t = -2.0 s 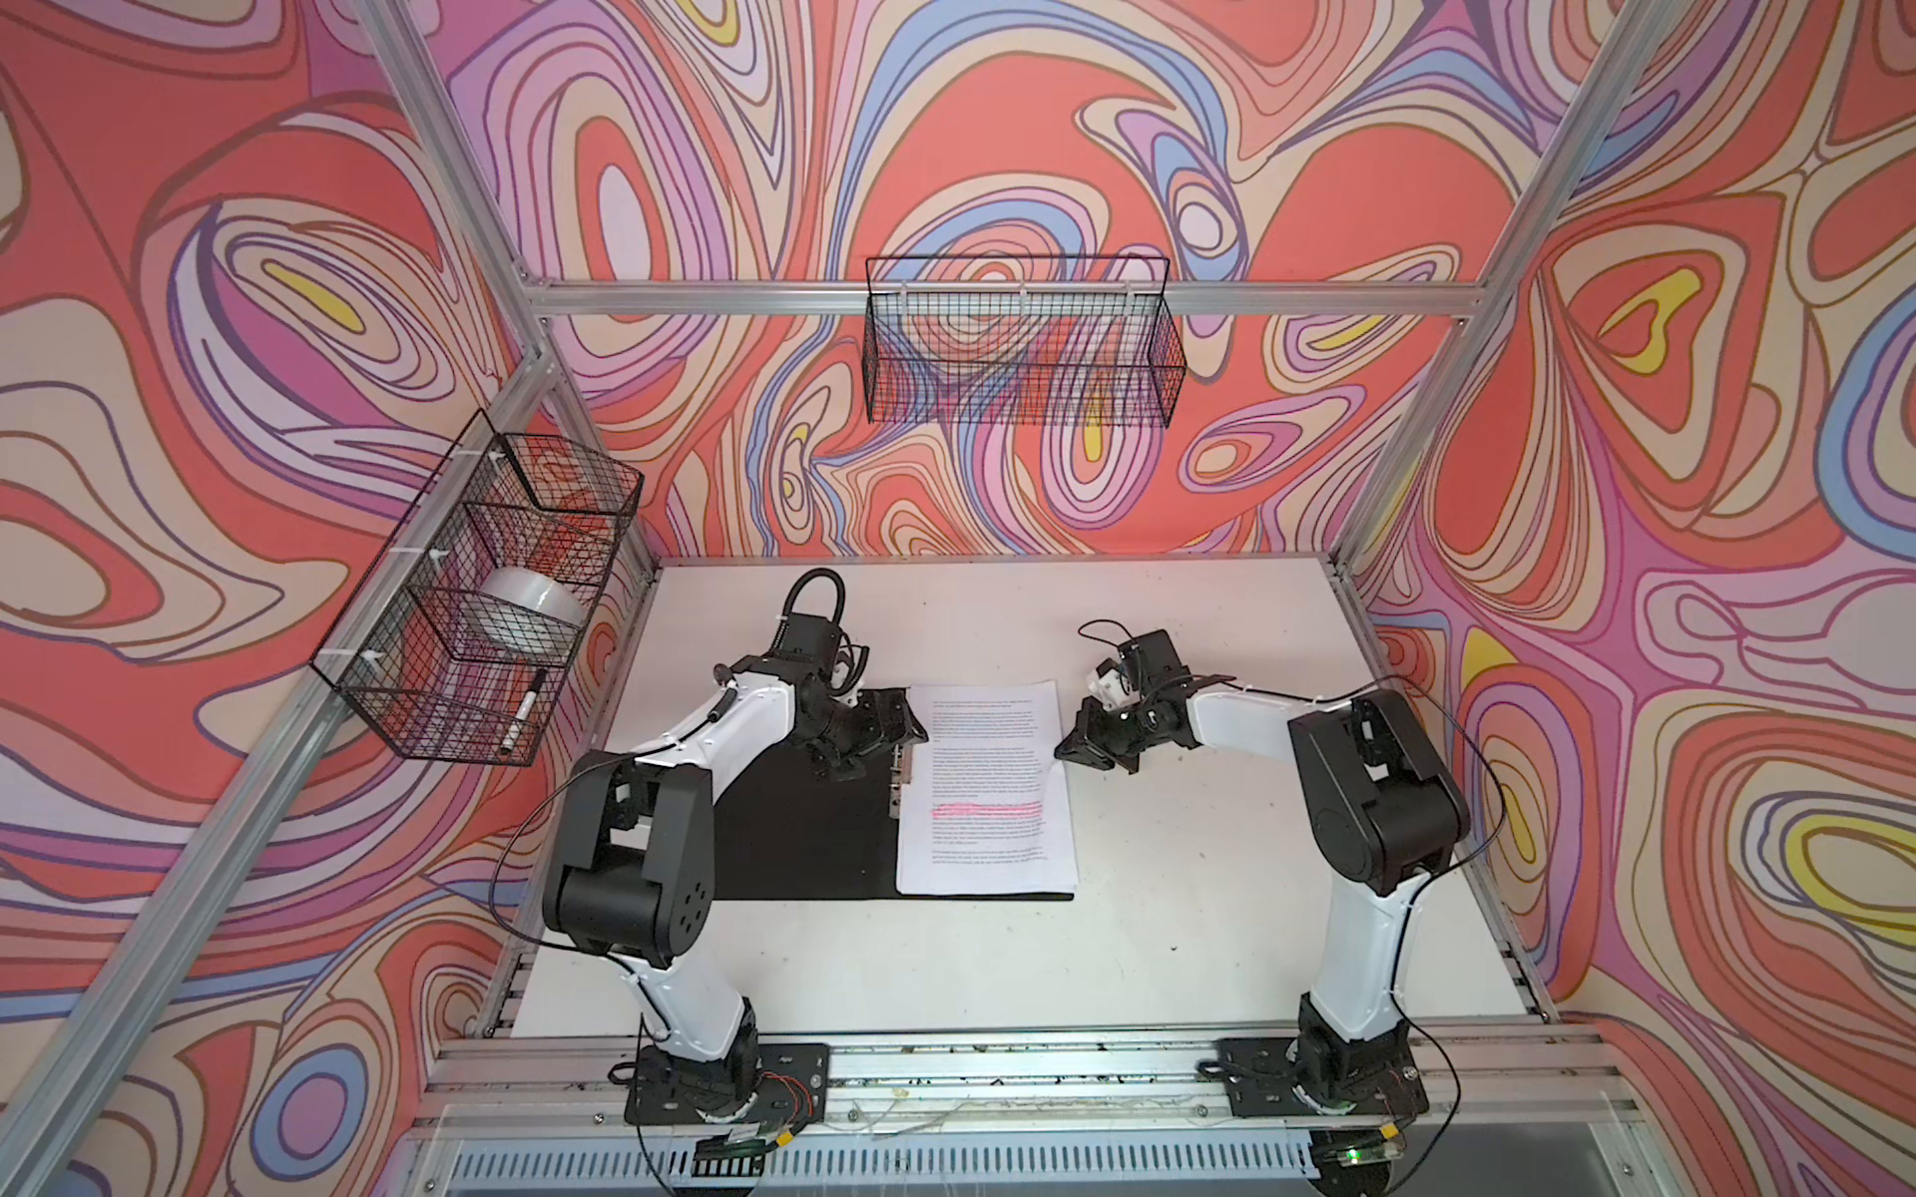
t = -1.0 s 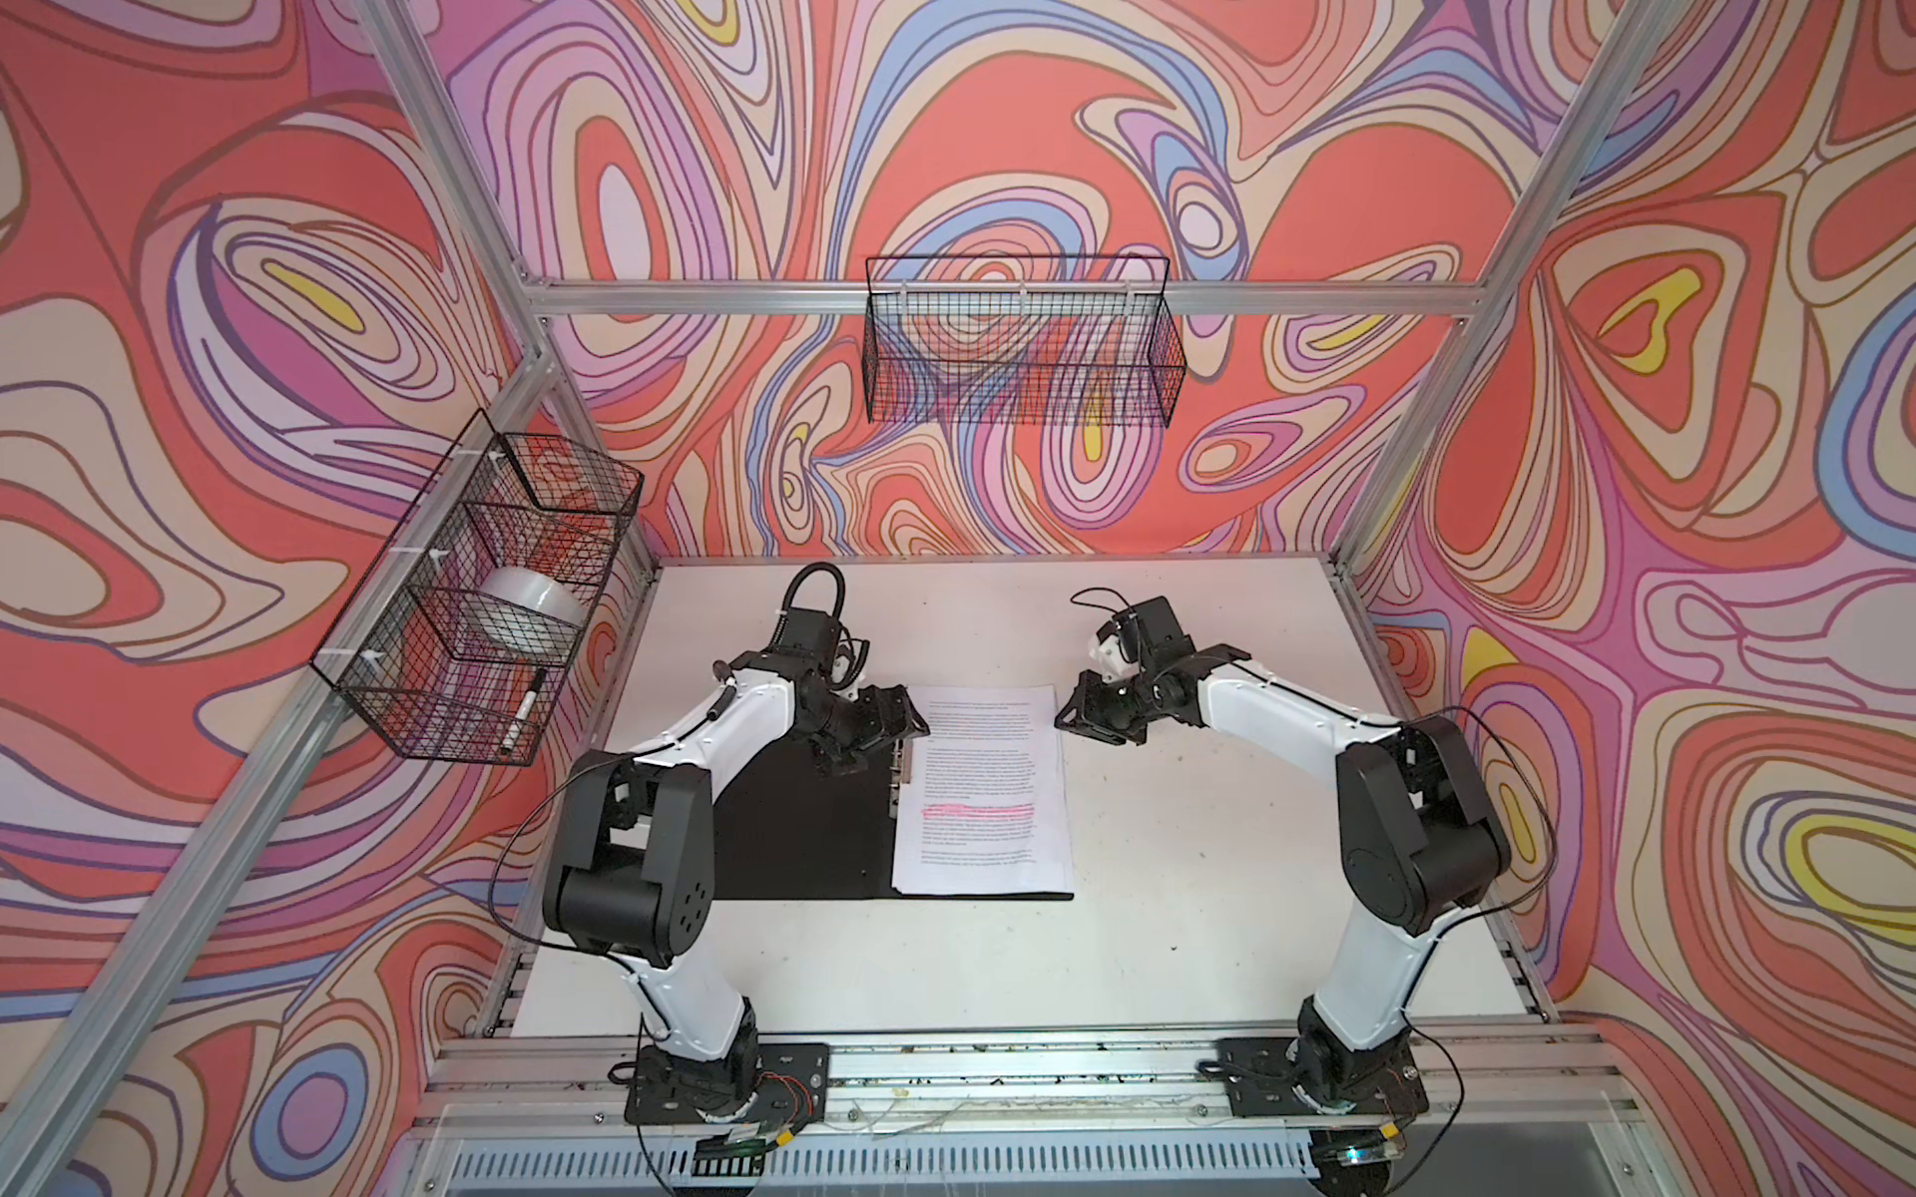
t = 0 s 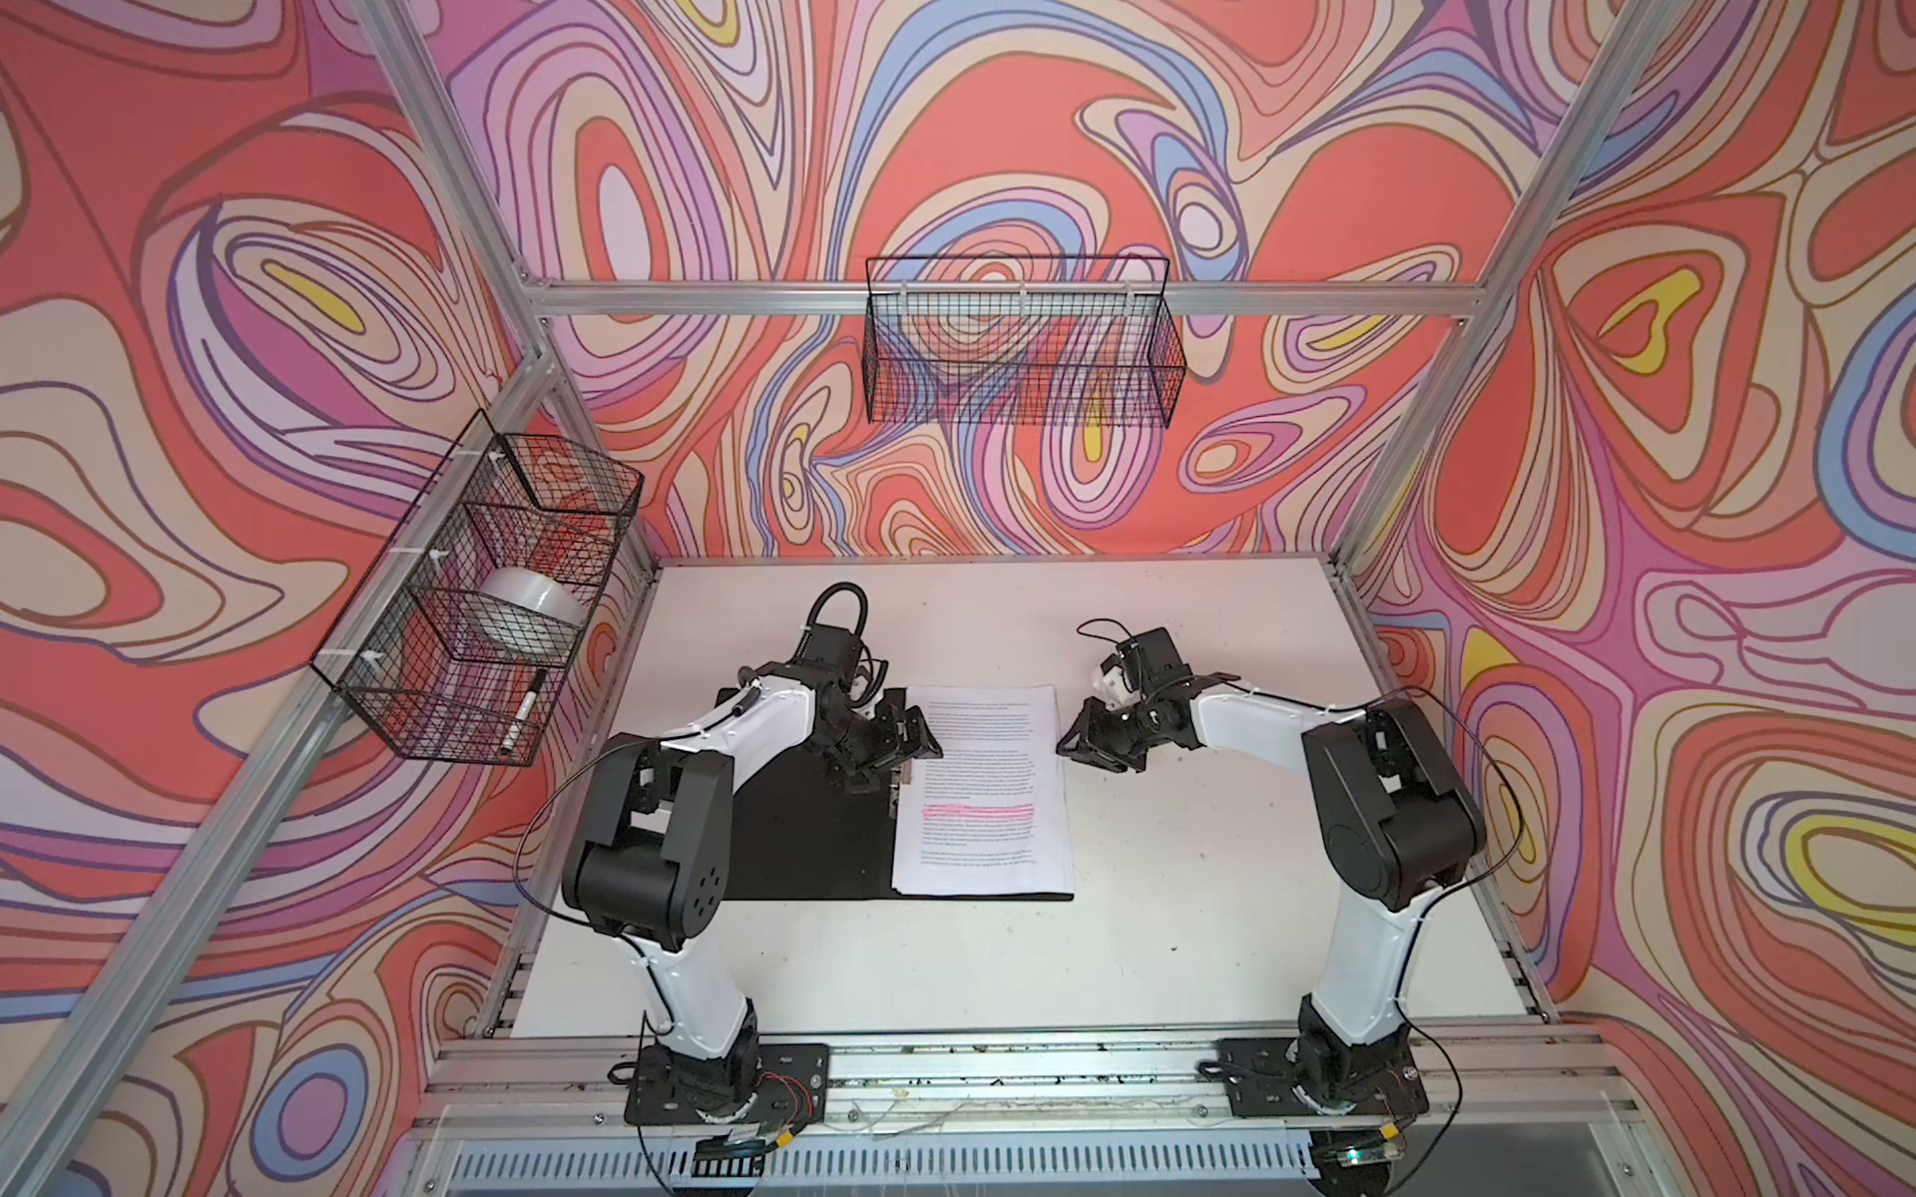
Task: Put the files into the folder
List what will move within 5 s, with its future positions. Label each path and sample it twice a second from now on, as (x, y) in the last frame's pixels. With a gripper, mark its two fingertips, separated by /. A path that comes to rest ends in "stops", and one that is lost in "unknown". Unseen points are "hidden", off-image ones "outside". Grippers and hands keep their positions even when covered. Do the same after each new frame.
robot's left gripper: (879, 785)/(939, 755) (880, 794)/(939, 762) (885, 793)/(942, 760) (885, 792)/(942, 759) (870, 785)/(931, 756) (865, 748)/(929, 725) (865, 717)/(930, 698) stops
robot's right gripper: (1057, 749)/(1071, 756) (1052, 752)/(1064, 759) (1051, 756)/(1056, 759) (1049, 754)/(1053, 757) (1049, 753)/(1060, 759) (1063, 732)/(1069, 735) (1016, 829)/(1020, 831) (1013, 842)/(1017, 843) (1017, 849)/(1021, 850) (1023, 861)/(1026, 862) (1020, 867)/(1024, 868)

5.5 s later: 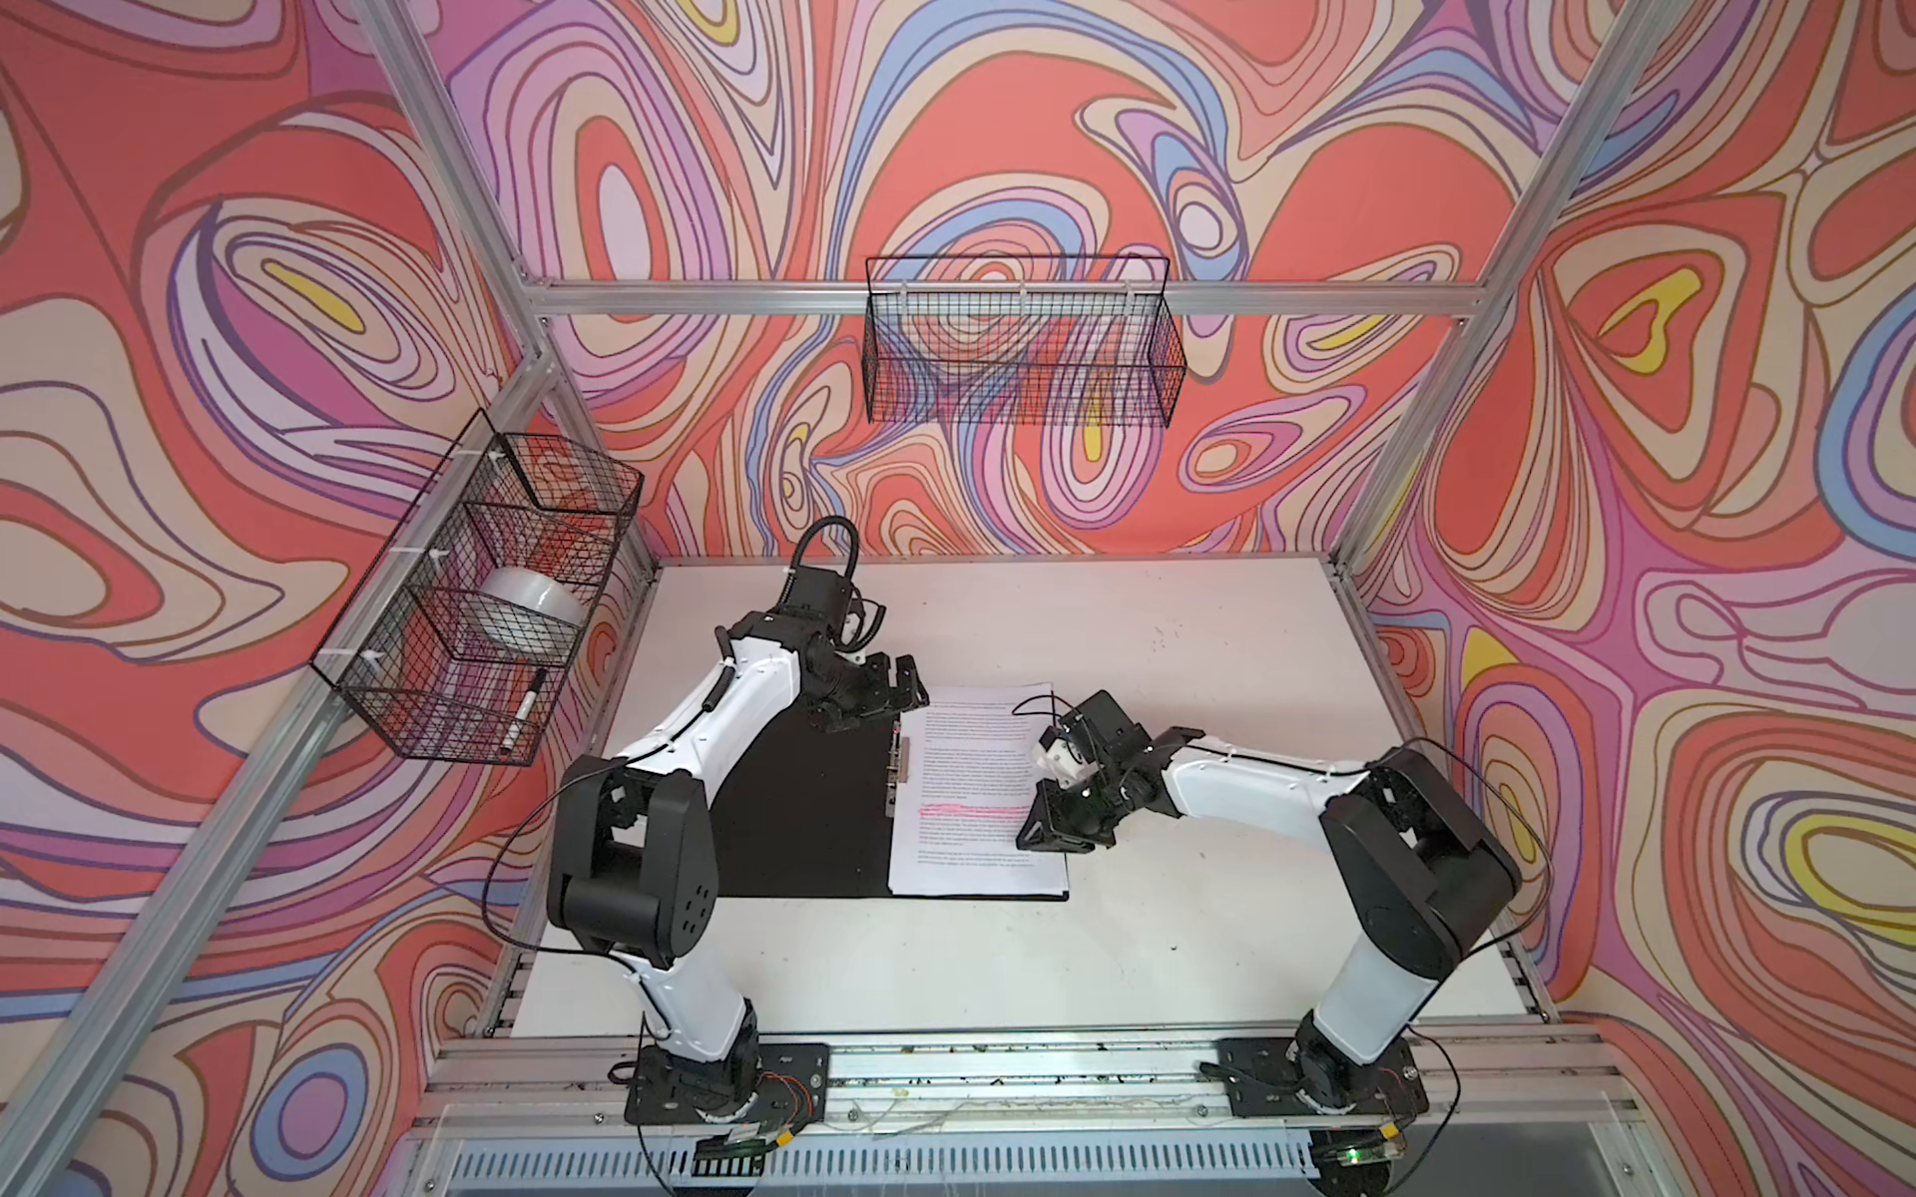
printed paper sheets: (976, 790) (976, 790) (976, 790) (976, 790) (979, 793) (979, 793) (979, 793) (979, 793) (994, 788) (1033, 766) (1039, 766)
black folder with metal clip: (889, 793) (889, 793) (889, 793) (889, 793) (889, 793) (889, 793) (889, 793) (889, 793) (904, 791) (938, 780) (943, 778)
robot's left gripper: (859, 719)/(924, 701) (875, 713)/(936, 699) (887, 727)/(944, 712) (901, 732)/(952, 714) (904, 724)/(951, 702) (879, 722)/(928, 697) (840, 775)/(887, 732) (866, 807)/(907, 753) (897, 798)/(936, 745) (943, 782)/(981, 730) (890, 774)/(937, 728)
robot's right gripper: (1017, 844)/(1028, 846) (994, 746)/(1002, 747) (987, 731)/(993, 733) (986, 727)/(992, 729) (987, 719)/(993, 721) (1046, 717)/(1057, 723) (1048, 738)/(1058, 742) (1059, 725)/(1069, 729) (1062, 729)/(1071, 733) (1072, 724)/(1081, 728) (1080, 693)/(1093, 695)

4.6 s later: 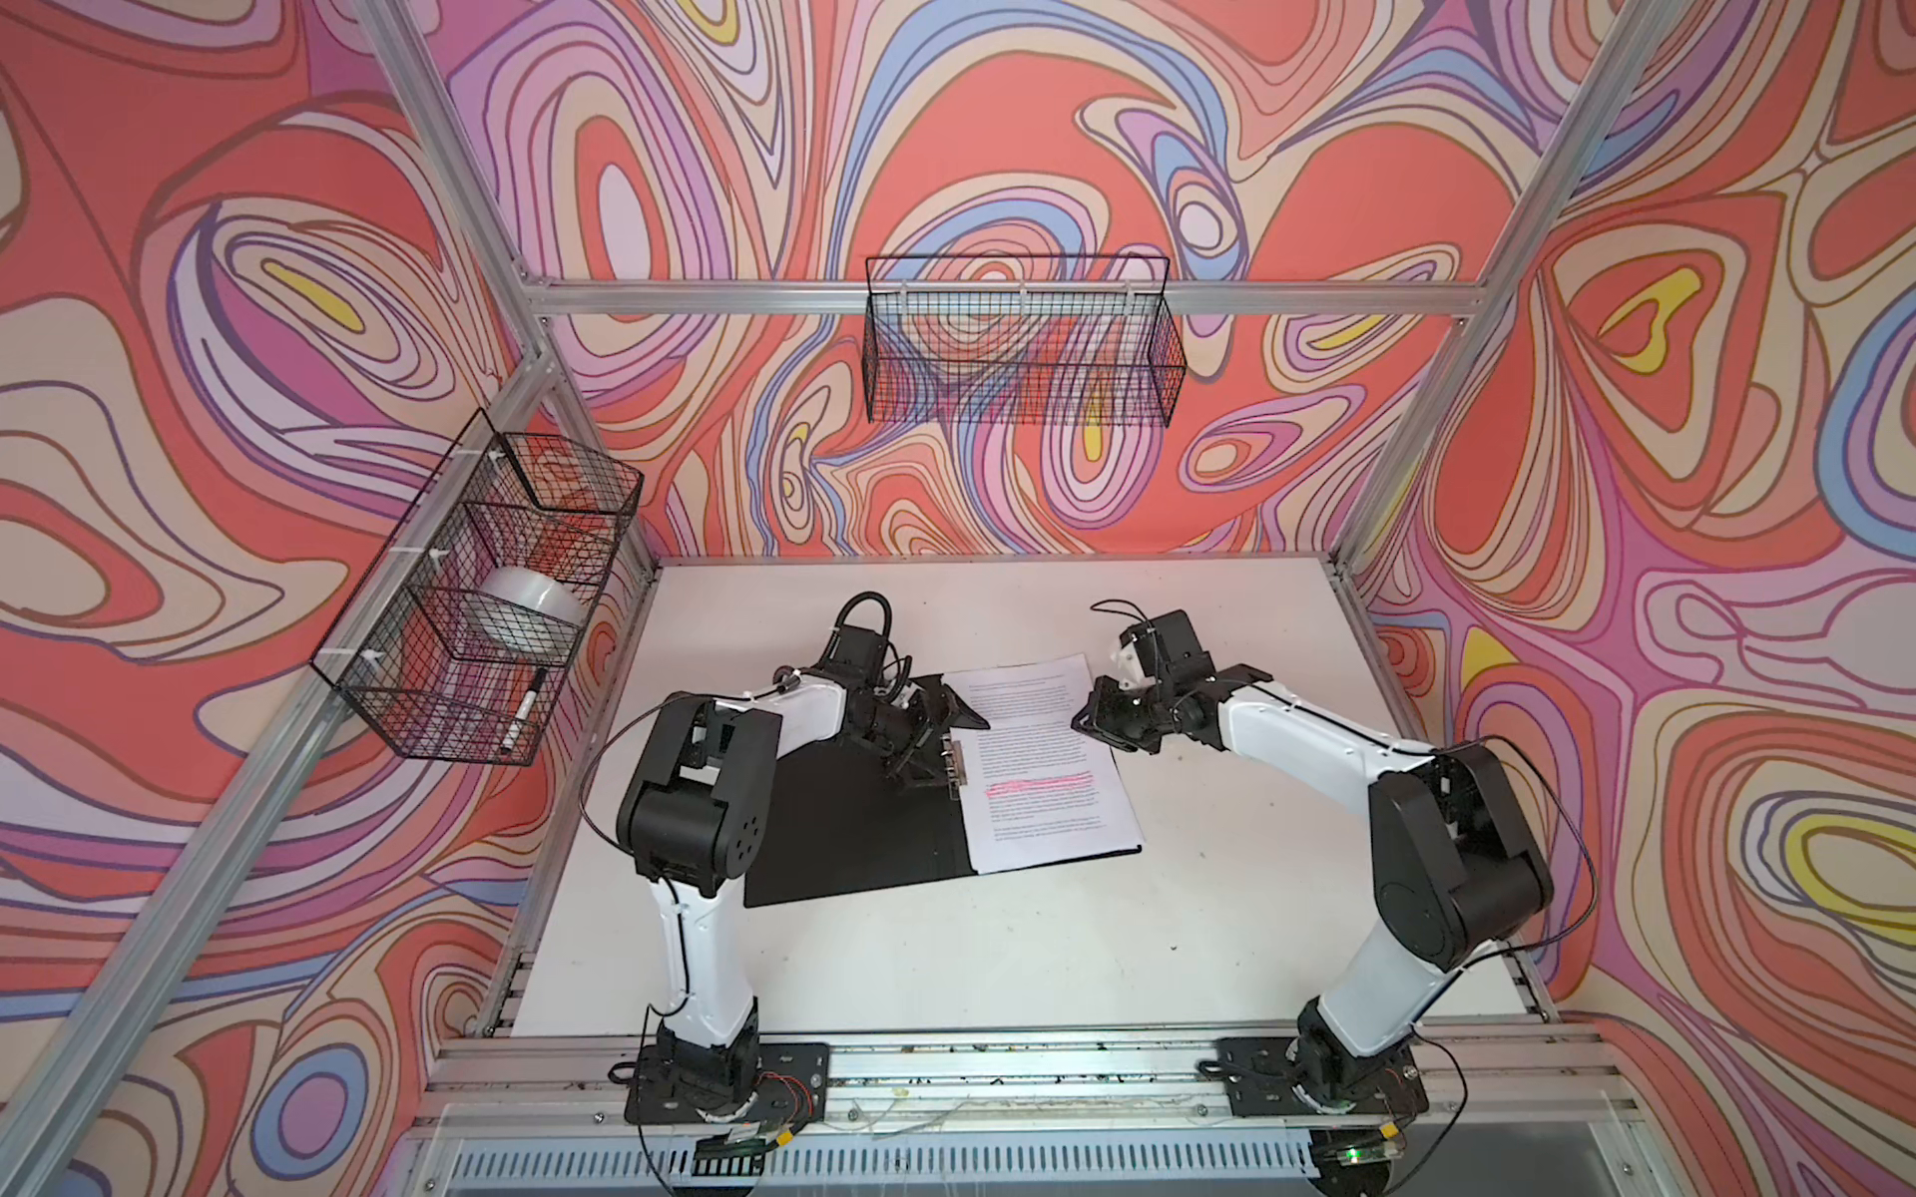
robot's left gripper: (946, 781)/(985, 729) (880, 760)/(928, 717) (814, 726)/(877, 707) (807, 740)/(871, 730) (812, 746)/(875, 735) (820, 743)/(881, 731) (820, 744)/(881, 732) (819, 743)/(880, 732) (818, 744)/(879, 732) (812, 730)/(871, 726) (808, 739)/(864, 753)
robot's right gripper: (1073, 724)/(1082, 728) (1072, 683)/(1086, 685) (970, 717)/(982, 714) (937, 750)/(945, 747) (935, 746)/(943, 743) (937, 753)/(942, 751) (942, 757)/(946, 755) (944, 759)/(948, 757) (950, 769)/(954, 767) (946, 763)/(951, 760) (946, 746)/(951, 743)

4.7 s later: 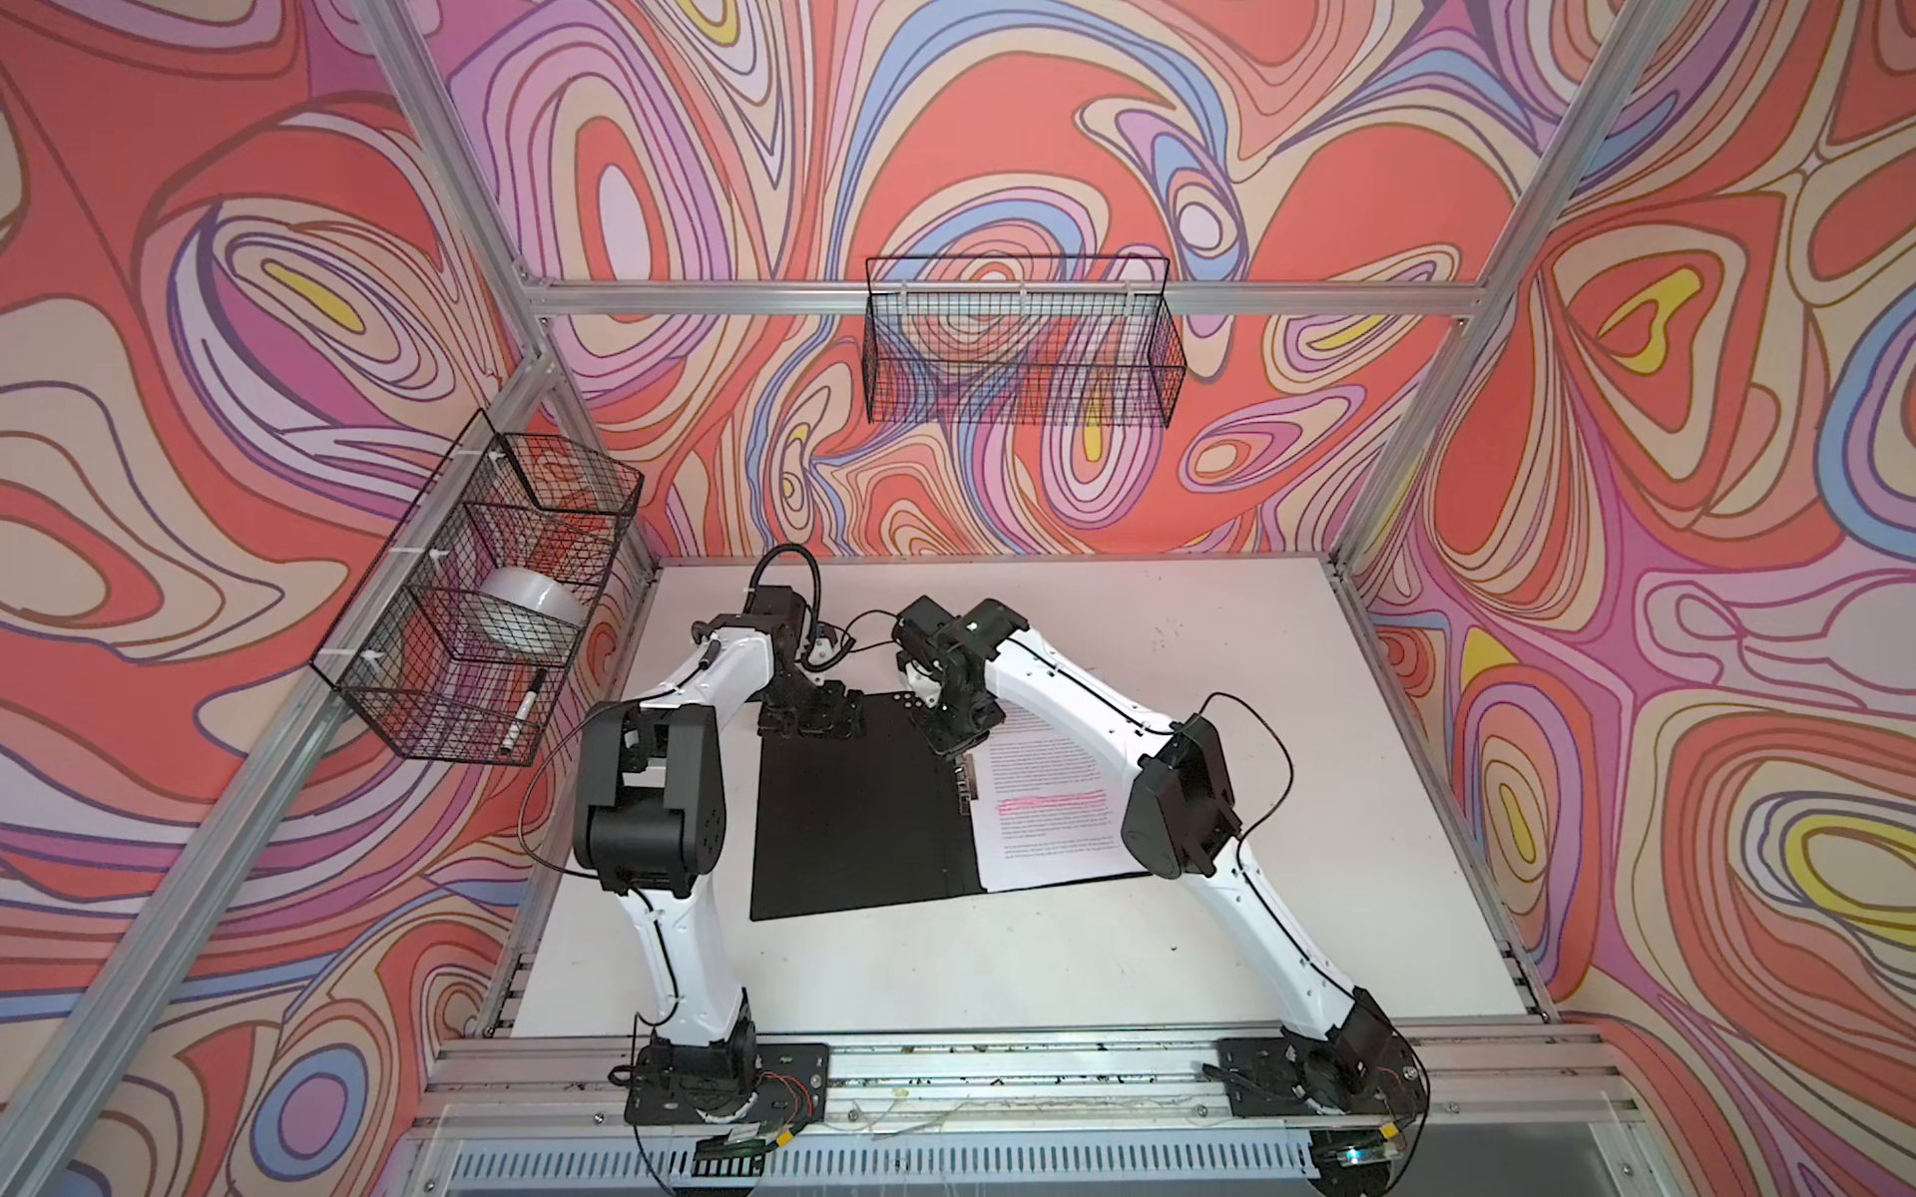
robot's left gripper: (804, 733)/(863, 736) (807, 739)/(861, 757) (810, 757)/(862, 776) stops
robot's right gripper: (944, 755)/(949, 752) (949, 751)/(954, 748) (955, 761)/(960, 758) (953, 761)/(958, 758) (949, 766)/(955, 763) (953, 773)/(959, 770) (957, 778)/(962, 775) (960, 785)/(964, 783) (961, 794)/(966, 791) stops

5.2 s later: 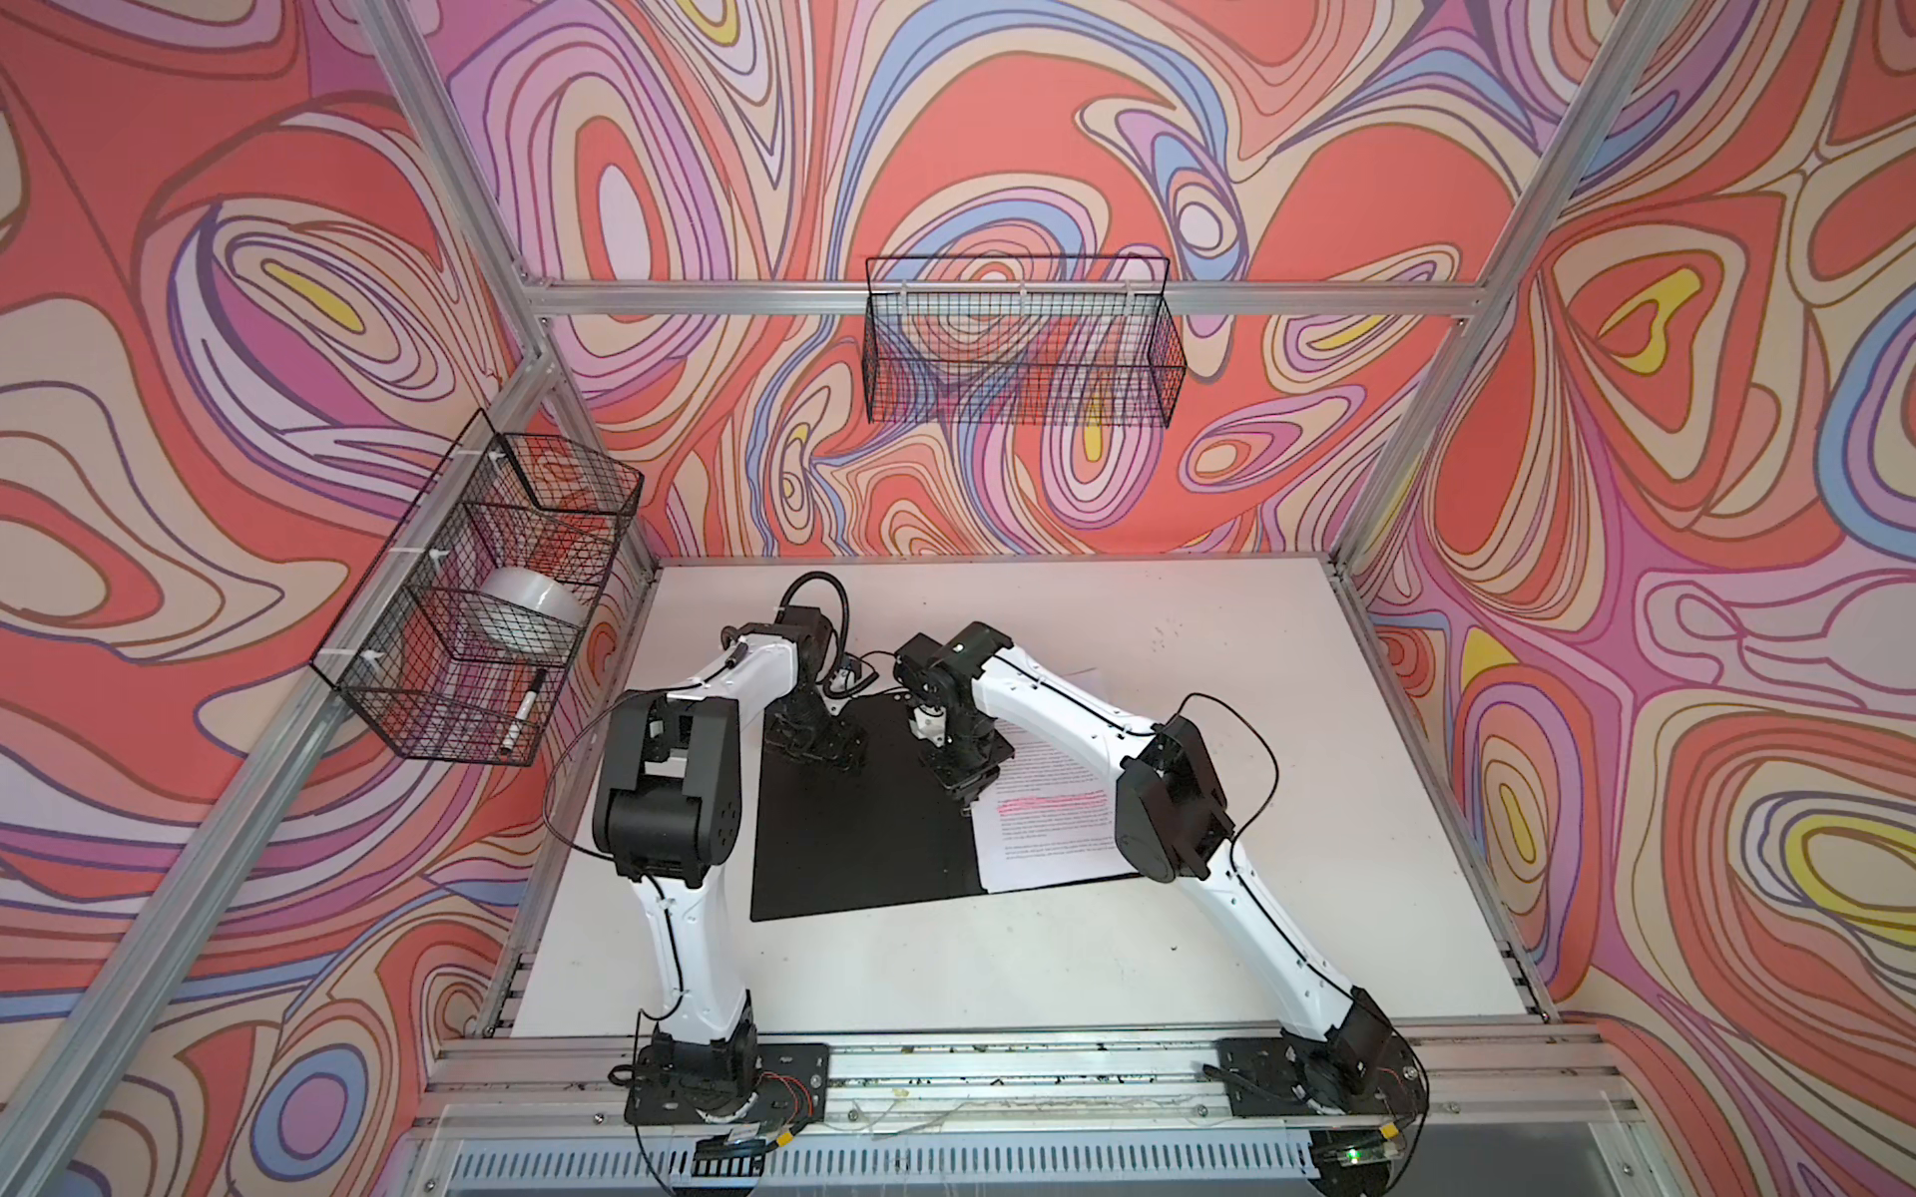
robot's left gripper: (807, 761)/(858, 775) (807, 761)/(857, 775) (807, 761)/(857, 774) (807, 761)/(857, 773) (807, 761)/(857, 773) (806, 761)/(856, 773) (803, 767)/(854, 781) (762, 756)/(829, 764) (750, 780)/(819, 781) (752, 794)/(821, 792) (762, 799)/(830, 792)
robot's right gripper: (963, 804)/(968, 802) (967, 805)/(971, 803) (968, 807)/(972, 804) (972, 812)/(974, 810) (971, 810)/(974, 808) (969, 796)/(973, 793) (962, 722)/(975, 716) (1100, 659)/(1127, 661) (1122, 677)/(1147, 684) (1117, 711)/(1144, 720) (1117, 720)/(1143, 730)

